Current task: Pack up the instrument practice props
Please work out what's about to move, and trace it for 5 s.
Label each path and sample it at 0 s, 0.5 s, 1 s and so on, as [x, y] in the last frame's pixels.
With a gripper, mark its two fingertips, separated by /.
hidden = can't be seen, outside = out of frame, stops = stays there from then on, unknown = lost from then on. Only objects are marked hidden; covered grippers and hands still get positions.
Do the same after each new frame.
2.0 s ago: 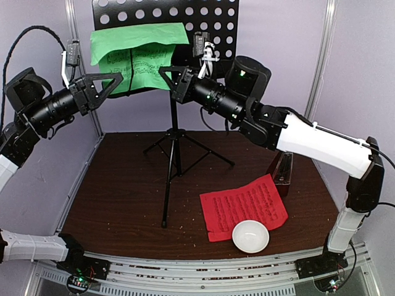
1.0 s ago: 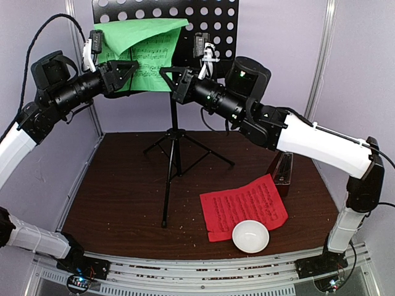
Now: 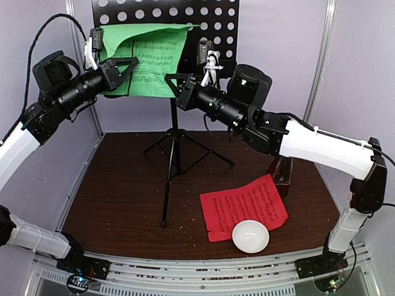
green sheet music: [144, 60] [217, 54] [230, 89] [224, 149] [240, 186] [249, 186] [248, 185] [247, 189] stops
left gripper: [138, 59]/[138, 62] [136, 60]/[136, 63] [130, 81]/[127, 80] [132, 130]/[123, 126] [136, 149]/[124, 145] [138, 152]/[126, 149] [143, 164]/[131, 160] [154, 168]/[144, 165] [155, 148]/[146, 144] [156, 142]/[151, 132] [160, 139]/[156, 128]
right gripper: [165, 76]/[165, 78] [244, 64]/[243, 67] [257, 94]/[256, 97] [246, 151]/[246, 153] [255, 196]/[255, 198] [261, 211]/[262, 214] [261, 203]/[265, 205] [264, 184]/[275, 181] [257, 187]/[272, 186] [253, 187]/[271, 179] [252, 185]/[272, 174]

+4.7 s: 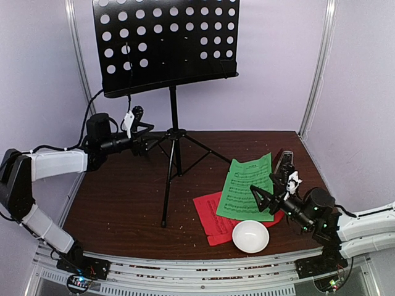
left gripper: [157, 139]/[154, 126] [163, 139]/[158, 129] [168, 137]/[163, 131] [169, 135]/[167, 131] [171, 133]/[169, 130] [173, 131]/[171, 129] [171, 137]/[168, 130] [169, 139]/[164, 128] [171, 142]/[166, 128] [172, 135]/[169, 124] [174, 132]/[172, 126]
right gripper: [251, 187]/[270, 176] [254, 184]/[274, 173] [254, 184]/[274, 173] [253, 186]/[273, 175] [253, 187]/[272, 176] [252, 189]/[271, 177] [252, 189]/[271, 177] [253, 191]/[271, 181] [260, 185]/[278, 178] [264, 183]/[281, 179] [263, 185]/[280, 181]

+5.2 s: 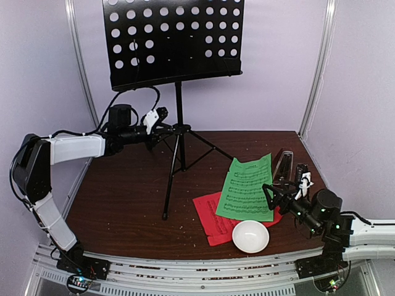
black tripod music stand: [175, 97] [176, 101] [173, 103] [173, 103] [174, 103] [175, 102] [176, 102] [178, 102] [180, 103] stops
left gripper: [175, 131]/[173, 127] [175, 135]/[174, 132] [173, 135]/[172, 133] [167, 132]/[162, 125] [169, 132]/[163, 125] [173, 134]/[166, 127] [177, 135]/[170, 128] [179, 136]/[174, 130] [181, 136]/[178, 132] [184, 137]/[181, 134] [174, 140]/[166, 137]
right gripper: [263, 186]/[279, 182] [261, 186]/[277, 182] [256, 179]/[273, 176] [259, 179]/[275, 176] [258, 181]/[273, 178] [255, 183]/[271, 179] [252, 185]/[268, 181] [252, 185]/[267, 180] [251, 184]/[266, 180] [250, 184]/[265, 180] [234, 169]/[246, 167]

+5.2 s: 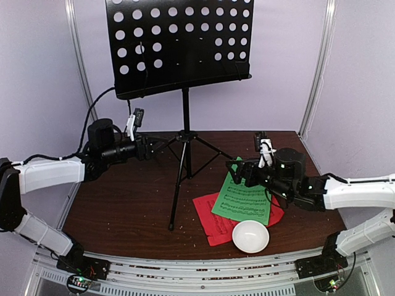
green sheet music: [244, 192] [244, 192] [244, 192] [243, 192] [243, 192] [243, 193] [240, 197] stops
black tripod music stand: [182, 103] [182, 103] [181, 103] [177, 103] [177, 103] [177, 103] [159, 106] [155, 107] stops
left gripper: [169, 141]/[159, 138] [178, 176]/[170, 172] [183, 174]/[180, 171] [162, 170]/[157, 168] [180, 178]/[174, 173] [182, 172]/[178, 169] [161, 177]/[157, 175] [156, 181]/[153, 179] stops
right gripper: [226, 163]/[237, 161] [223, 163]/[230, 158] [230, 168]/[239, 163] [226, 167]/[235, 162] [218, 164]/[228, 159] [220, 166]/[231, 161] [219, 168]/[229, 163] [204, 170]/[214, 165] [193, 164]/[203, 158] [180, 146]/[191, 141] [162, 117]/[170, 113]

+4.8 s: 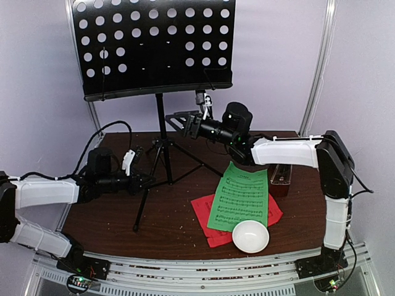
black tripod music stand: [156, 105] [154, 105] [154, 105] [152, 105] [152, 101] [152, 101] [155, 102] [157, 103] [166, 103] [172, 105] [180, 120]
left gripper: [156, 180]/[153, 178] [155, 180]/[152, 178] [154, 180]/[151, 178] [152, 179]/[149, 177] [151, 168]/[148, 165] [154, 168]/[150, 165] [159, 171]/[153, 168] [165, 174]/[157, 171] [173, 167]/[164, 165] [176, 165]/[168, 165] [172, 178]/[165, 175]
right gripper: [165, 118]/[175, 113] [153, 114]/[161, 110] [151, 100]/[157, 98] [149, 102]/[154, 99] [146, 106]/[149, 103] [145, 113]/[148, 111] [145, 116]/[149, 114] [146, 119]/[150, 116] [152, 117]/[155, 115] [158, 116]/[162, 114] [162, 124]/[166, 123]

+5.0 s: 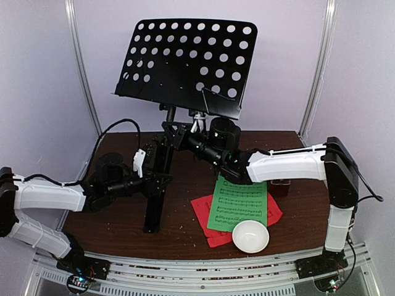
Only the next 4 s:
black tripod music stand: [180, 120] [181, 149] [177, 166] [169, 174] [165, 180] [173, 180] stops
left gripper: [172, 178]/[165, 175] [166, 198]/[159, 193] [161, 206]/[154, 203] [158, 208]/[153, 203] [158, 210]/[154, 203] [160, 209]/[157, 203] [156, 206]/[155, 199] [150, 183]/[148, 177] [140, 143]/[137, 138]
right gripper: [162, 125]/[166, 123] [166, 147]/[170, 145] [165, 162]/[169, 159] [171, 169]/[176, 166] [181, 175]/[186, 170] [186, 168]/[192, 163] [197, 156]/[206, 153] [229, 135]/[239, 131] [269, 108]/[280, 104]

